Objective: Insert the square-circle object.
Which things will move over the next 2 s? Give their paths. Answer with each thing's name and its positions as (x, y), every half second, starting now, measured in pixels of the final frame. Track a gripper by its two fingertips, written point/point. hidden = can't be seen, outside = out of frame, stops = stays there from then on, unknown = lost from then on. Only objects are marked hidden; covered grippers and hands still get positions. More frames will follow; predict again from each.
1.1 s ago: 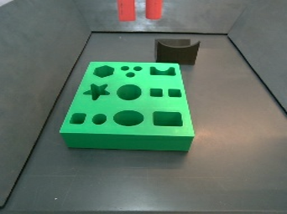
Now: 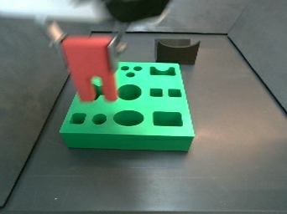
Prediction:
red square-circle peg: (91, 67) (83, 89) (80, 95) (80, 102) (72, 106)
green block with shaped holes: (130, 105) (130, 105) (131, 105) (127, 106) (120, 108)
robot gripper: (66, 67)/(114, 70) (59, 88)/(105, 92) (57, 93)/(102, 98) (57, 98)/(101, 104) (48, 104)/(93, 109)

